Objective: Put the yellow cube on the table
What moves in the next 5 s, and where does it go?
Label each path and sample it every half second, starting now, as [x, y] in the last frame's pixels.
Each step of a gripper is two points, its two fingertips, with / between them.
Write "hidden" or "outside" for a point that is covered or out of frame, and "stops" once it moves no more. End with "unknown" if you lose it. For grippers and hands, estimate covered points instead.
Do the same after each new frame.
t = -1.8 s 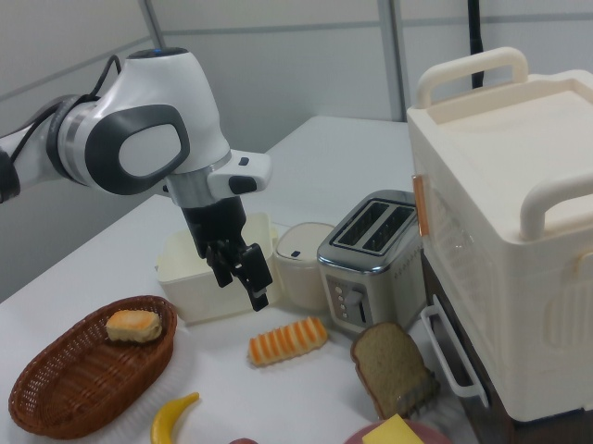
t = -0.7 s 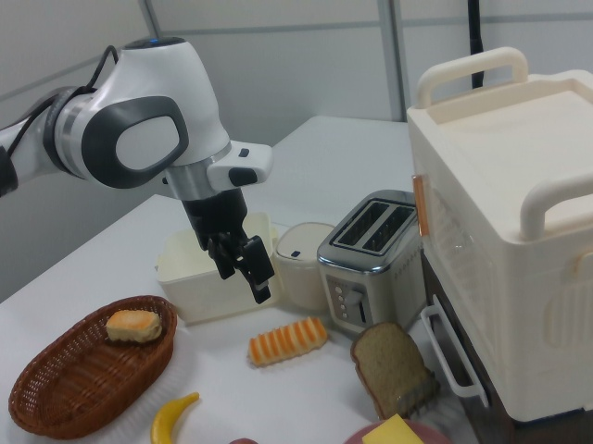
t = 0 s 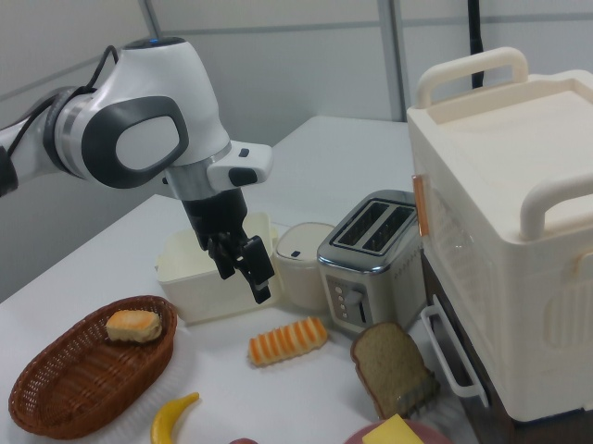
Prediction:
gripper: [264, 300]/[232, 279] [264, 300]/[232, 279] [264, 300]/[232, 279] [264, 300]/[232, 279] [277, 313]/[246, 288] [335, 360]/[305, 323] [379, 398]/[348, 355] [395, 420]/[362, 379] outside/[370, 405] outside/[375, 417] outside/[378, 424]

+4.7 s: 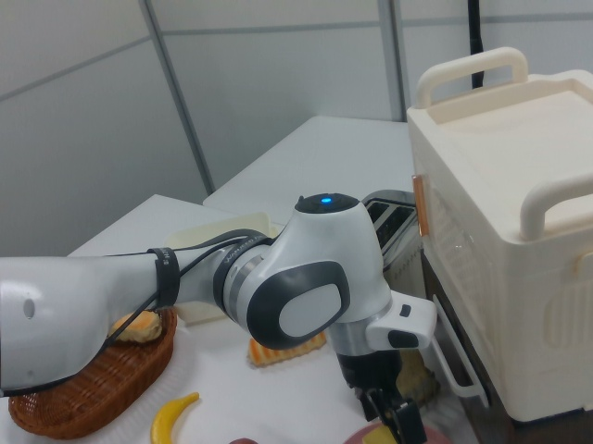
yellow cube: [394, 442] [396, 442] [398, 442] [397, 442] [388, 433] [354, 388] [318, 371] [289, 361] [274, 361] [279, 364] [287, 366]
gripper: outside/[377, 421] outside/[380, 428] outside outside outside/[385, 425] [366, 393]/[347, 375] [321, 368]/[304, 354] [289, 359]/[272, 347] [278, 358]/[261, 348] [278, 355]/[250, 340] [276, 348]/[249, 333]

